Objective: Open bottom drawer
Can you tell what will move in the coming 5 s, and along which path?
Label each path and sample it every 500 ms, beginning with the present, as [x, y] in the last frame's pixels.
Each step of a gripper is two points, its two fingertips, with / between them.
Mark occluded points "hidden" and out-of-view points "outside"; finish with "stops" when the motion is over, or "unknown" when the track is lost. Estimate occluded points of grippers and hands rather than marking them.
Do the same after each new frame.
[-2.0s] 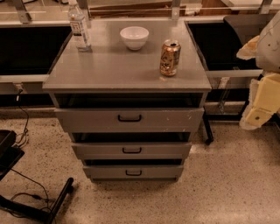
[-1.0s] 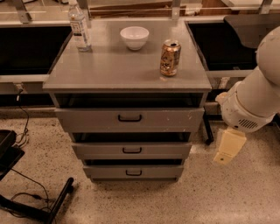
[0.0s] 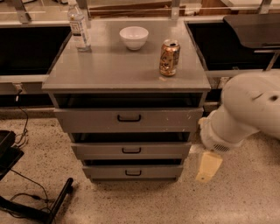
robot gripper with yellow fingers: [199, 122]/[201, 181] [188, 141]/[188, 197] [181, 151]/[179, 204] [178, 157]/[176, 207] [175, 162]/[172, 211] [172, 167]/[170, 212] [168, 169]/[169, 210] [165, 170]/[166, 211] [162, 169]/[162, 209] [159, 169]/[159, 205] [157, 167]/[156, 201]

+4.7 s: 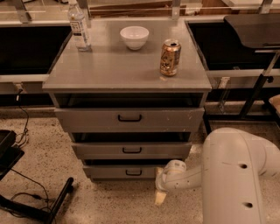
grey drawer with black handle: [133, 170] [133, 170] [133, 170] [133, 171] [133, 173] [133, 175] [133, 176] [133, 177] [133, 178] stops
robot gripper with yellow fingers: [157, 168]/[157, 204] [156, 166]/[155, 200] [155, 163]/[153, 195] [155, 163]/[152, 190] [156, 170]/[155, 185] [156, 175]/[158, 183] [157, 178]/[159, 185] [157, 180]/[159, 186] [158, 182]/[160, 188] [159, 184]/[161, 191] [161, 185]/[164, 193]

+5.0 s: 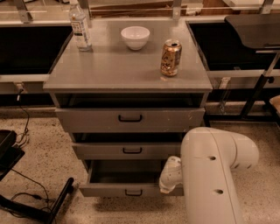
grey drawer with black handle: [133, 179] [133, 180] [133, 180] [133, 180] [133, 180] [133, 180] [133, 180] [133, 181] [133, 184] [133, 186] [133, 189]
robot gripper with yellow fingers: [161, 185]/[164, 193] [163, 186]/[165, 193] [163, 186]/[165, 193] [164, 184]/[166, 194] [166, 178]/[166, 199] [167, 171]/[165, 206] [166, 175]/[165, 208] [166, 183]/[166, 209] [167, 193]/[167, 208] [167, 200]/[168, 208] [168, 205]/[169, 212]

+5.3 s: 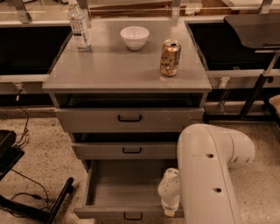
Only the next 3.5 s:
robot gripper with yellow fingers: [168, 208]/[170, 216] [170, 211]/[171, 218] [172, 214]/[173, 221] [172, 211]/[174, 222] [173, 203]/[173, 222] [174, 197]/[174, 222] [175, 196]/[176, 222] [180, 205]/[181, 222]

